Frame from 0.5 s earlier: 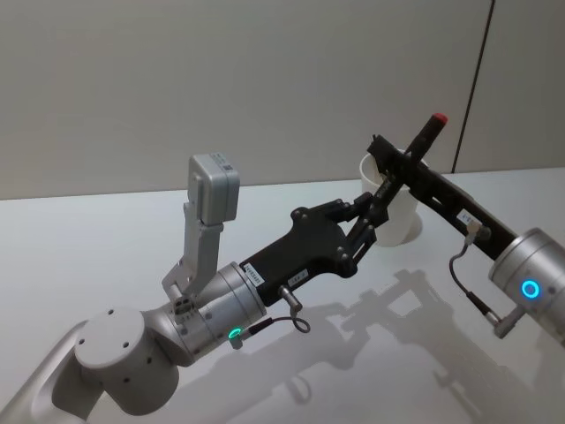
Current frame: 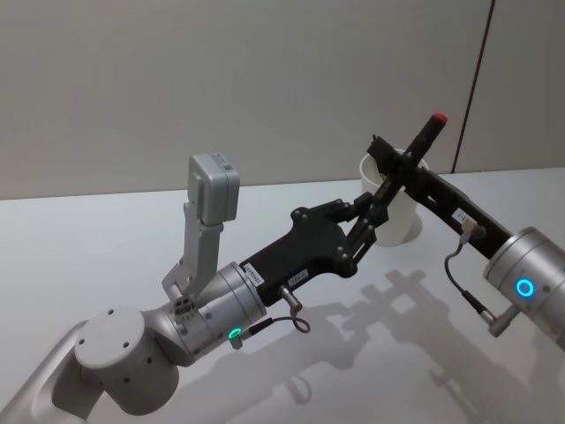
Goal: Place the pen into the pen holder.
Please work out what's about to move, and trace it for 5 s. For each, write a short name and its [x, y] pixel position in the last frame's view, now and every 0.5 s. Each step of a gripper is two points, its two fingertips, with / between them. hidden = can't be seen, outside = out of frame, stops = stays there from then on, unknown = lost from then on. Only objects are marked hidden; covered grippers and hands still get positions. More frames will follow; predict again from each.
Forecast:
black marker with red ends: [395, 179] [394, 179] [394, 179] [402, 175] [416, 168] [430, 161] [457, 141] [492, 112] [494, 91] [487, 76] [448, 90]
robot's left gripper: [373, 205]/[383, 212] [374, 205]/[383, 212] [373, 203]/[385, 213] [364, 194]/[399, 221] [357, 190]/[405, 227] stops
robot's right gripper: [377, 143]/[402, 156] [386, 149]/[395, 153] [387, 149]/[394, 153] [387, 149]/[394, 153] [389, 146]/[396, 150] [414, 134]/[420, 138] [452, 112]/[458, 117] [489, 80]/[495, 85] [504, 53]/[512, 56] [481, 44]/[492, 43] [435, 65]/[446, 62]

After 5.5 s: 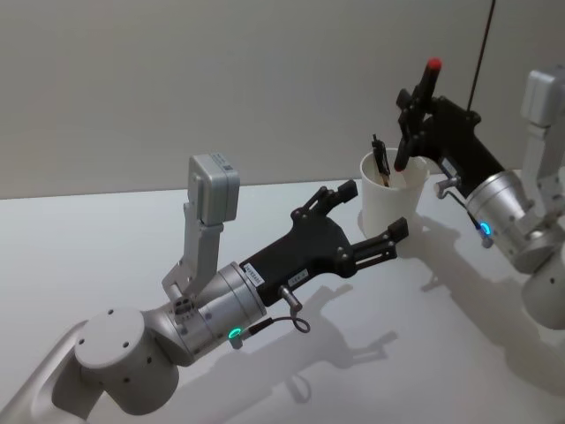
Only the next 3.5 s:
black marker with red ends: [417, 115] [411, 160] [408, 187] stops
robot's left gripper: [357, 190]/[405, 227] [357, 190]/[405, 227] [357, 190]/[405, 227] [357, 190]/[405, 227] [353, 189]/[401, 226] [317, 180]/[368, 213] [277, 167]/[331, 197] [239, 151]/[295, 180]
robot's right gripper: [403, 94]/[413, 91] [382, 108]/[403, 100] [366, 116]/[411, 100] [380, 101]/[434, 85] [394, 99]/[450, 85] [409, 135]/[465, 120] [424, 171]/[483, 154] [435, 195]/[495, 177]

